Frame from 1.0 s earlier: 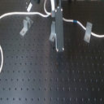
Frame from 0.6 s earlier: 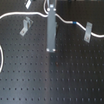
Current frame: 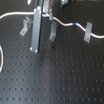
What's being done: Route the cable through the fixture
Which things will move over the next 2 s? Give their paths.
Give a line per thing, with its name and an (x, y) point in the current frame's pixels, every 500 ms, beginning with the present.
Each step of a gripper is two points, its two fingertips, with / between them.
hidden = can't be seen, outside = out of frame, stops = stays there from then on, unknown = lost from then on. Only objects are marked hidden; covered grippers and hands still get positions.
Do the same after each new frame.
white cable with colored tape: (51, 17) (51, 18) (51, 19) (50, 20) (49, 22)
robot gripper: (51, 20)/(52, 19) (50, 21)/(51, 20) (50, 21)/(51, 20) (48, 21)/(50, 20) (46, 22)/(48, 20)

